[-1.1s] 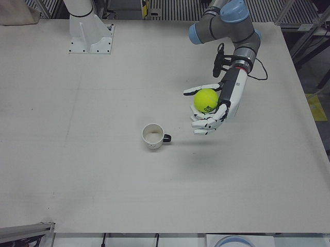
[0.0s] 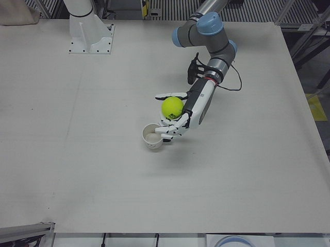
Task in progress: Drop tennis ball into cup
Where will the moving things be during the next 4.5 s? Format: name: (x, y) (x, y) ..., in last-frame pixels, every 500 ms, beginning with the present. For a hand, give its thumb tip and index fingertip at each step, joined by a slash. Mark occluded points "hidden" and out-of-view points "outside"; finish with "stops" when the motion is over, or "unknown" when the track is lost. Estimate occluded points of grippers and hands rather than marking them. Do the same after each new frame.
yellow tennis ball: (173, 108) (165, 110) (158, 114) (153, 120) (150, 125) (149, 125) (146, 125) (147, 127) (151, 130) (155, 134)
five-fingered robot hand: (155, 97)/(160, 113) (150, 100)/(154, 117) (145, 103)/(149, 121) (141, 110)/(144, 128) (138, 114)/(140, 133) (137, 114)/(139, 132) (135, 113)/(136, 129) (141, 110)/(141, 131) (150, 106)/(150, 136) (160, 102)/(159, 141)

